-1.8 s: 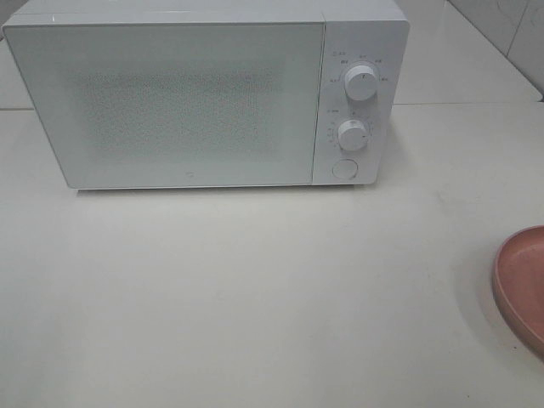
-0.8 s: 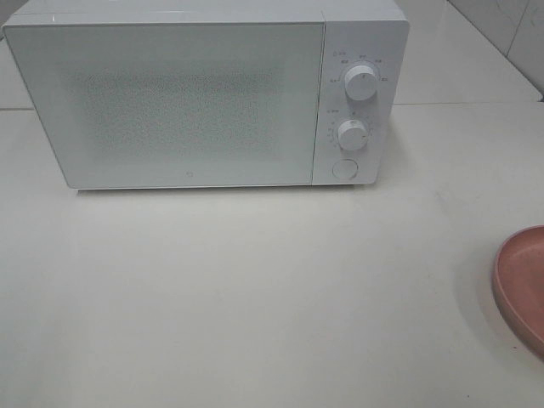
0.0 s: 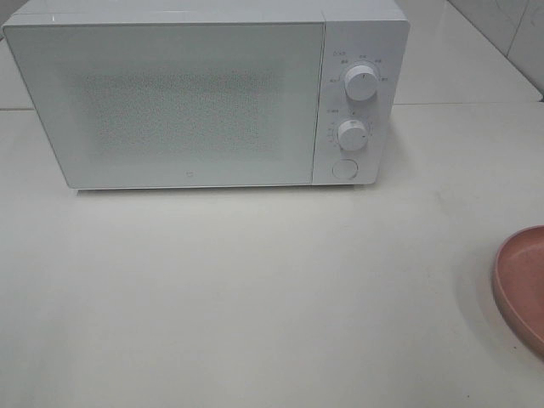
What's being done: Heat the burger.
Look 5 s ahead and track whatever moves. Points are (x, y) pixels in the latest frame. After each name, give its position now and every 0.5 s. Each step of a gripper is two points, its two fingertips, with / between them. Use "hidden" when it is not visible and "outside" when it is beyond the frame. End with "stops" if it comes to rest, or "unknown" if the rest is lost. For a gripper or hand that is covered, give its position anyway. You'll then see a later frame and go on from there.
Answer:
black robot gripper: outside outside outside outside (498, 109)/(505, 107) (479, 113)/(487, 111) (446, 123)/(453, 122) (398, 162)/(405, 160) (364, 166)/(371, 165) (365, 169)/(370, 171) (366, 173)/(370, 178)

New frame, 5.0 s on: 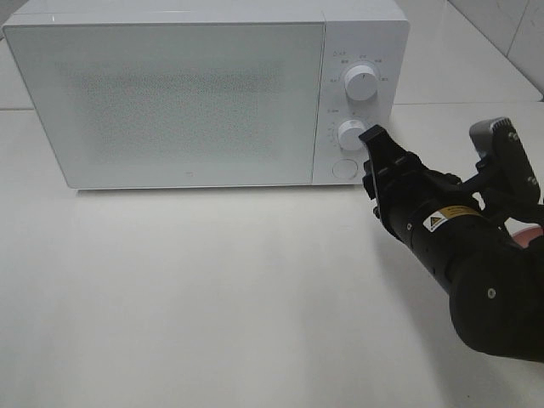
white microwave door: (174, 105) (174, 105) (174, 105) (174, 105) (174, 105) (174, 105) (174, 105) (174, 105) (174, 105) (174, 106) (157, 129)
black robot gripper: (366, 173)/(370, 178) (365, 196)/(366, 203) (371, 199)/(372, 206) (362, 185)/(363, 191) (354, 173)/(355, 179) (347, 169)/(348, 175) (342, 167)/(343, 173) stops

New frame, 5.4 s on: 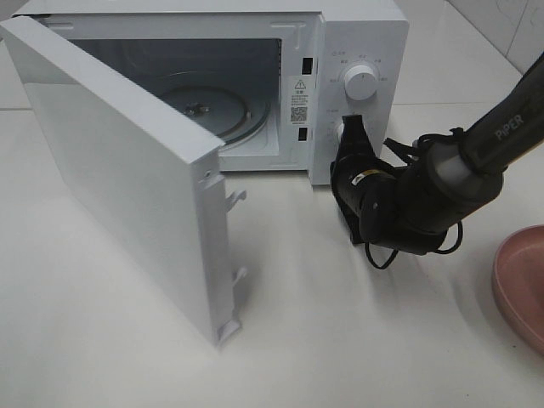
white microwave door: (124, 172) (66, 201) (48, 206) stops
black robot gripper: (337, 166)/(338, 172) (337, 166)/(338, 172) (340, 162)/(341, 167) (339, 179)/(341, 185) (348, 213)/(353, 217) (372, 248)/(382, 248) (417, 275)/(440, 266) (464, 290)/(500, 275) (492, 310)/(532, 292) (486, 328)/(533, 306) (469, 336)/(526, 308)

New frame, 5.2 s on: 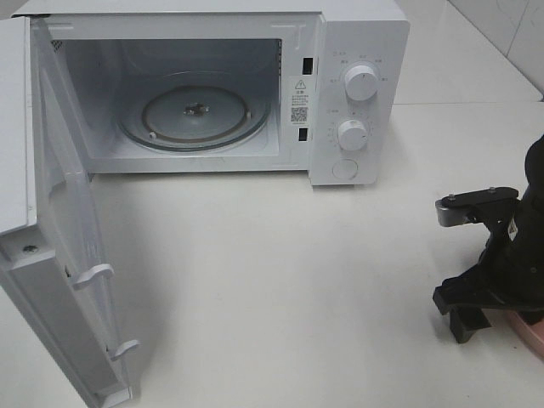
pink plate: (542, 296) (542, 301) (542, 301) (542, 298) (542, 293) (542, 289) hidden hidden hidden (542, 252) (541, 247)
black robot gripper: (462, 339)/(524, 309) (485, 330)/(511, 315) (494, 326)/(507, 317) (502, 322)/(513, 314) (510, 319)/(520, 312) (518, 314)/(527, 307) (531, 299)/(535, 292) (542, 285)/(542, 278) (542, 291)/(542, 284) (534, 292)/(542, 286) (521, 296)/(529, 289)

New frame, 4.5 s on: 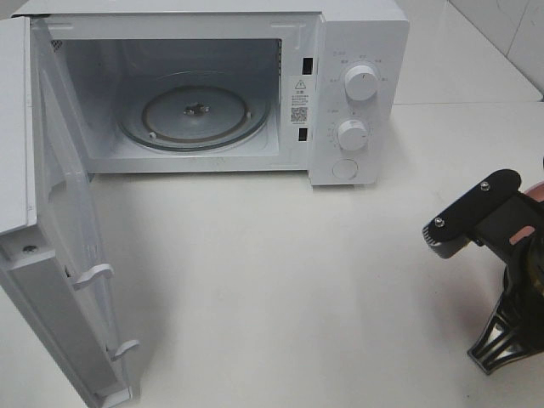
pink plate: (542, 252) (541, 247) (525, 246) (490, 243) (448, 240) (406, 236) (366, 244) (342, 247) (339, 241) (336, 235) (331, 223)
burger: hidden hidden (538, 213) (503, 208) (453, 202) (403, 196) (357, 199) (327, 201) (322, 197) (316, 193) (310, 183)
black robot gripper: (534, 292)/(542, 286) (521, 296)/(529, 289) (493, 301)/(501, 294) (473, 299)/(481, 292) (447, 295)/(454, 288) (422, 292)/(428, 284) (399, 299)/(405, 290) (388, 300)/(394, 291) (392, 288)/(397, 280) (395, 276)/(400, 268) (392, 260)/(397, 251)

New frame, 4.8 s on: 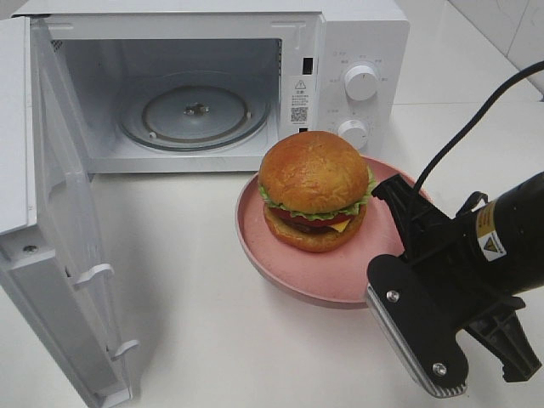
pink plate: (337, 230) (322, 211) (298, 194) (262, 181) (226, 167) (205, 158) (195, 151) (192, 144) (192, 131) (188, 118) (190, 114)
burger: (315, 190) (301, 173) (278, 157) (243, 145) (208, 132) (189, 122) (182, 116) (181, 109) (179, 96) (174, 83) (176, 81)
black robot gripper: (399, 269)/(404, 260) (382, 247)/(387, 239) (354, 229)/(359, 221) (313, 215)/(318, 207) (272, 201)/(277, 193) (246, 192)/(250, 185) (230, 187)/(234, 179) (219, 181)/(222, 173) (208, 169)/(210, 162) (200, 157)/(203, 149) (203, 153)/(205, 145)

